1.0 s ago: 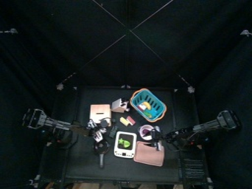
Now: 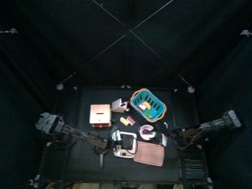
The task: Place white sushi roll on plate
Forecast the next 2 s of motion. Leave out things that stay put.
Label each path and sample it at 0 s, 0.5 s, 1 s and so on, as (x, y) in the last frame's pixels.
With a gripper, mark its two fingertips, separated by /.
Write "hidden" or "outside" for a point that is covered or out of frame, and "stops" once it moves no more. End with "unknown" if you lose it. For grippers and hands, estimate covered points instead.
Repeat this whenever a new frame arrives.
robot's left gripper: (125, 140)/(125, 149) (141, 149)/(139, 157) (147, 151)/(146, 160) (148, 148)/(147, 157) (148, 149)/(147, 157)

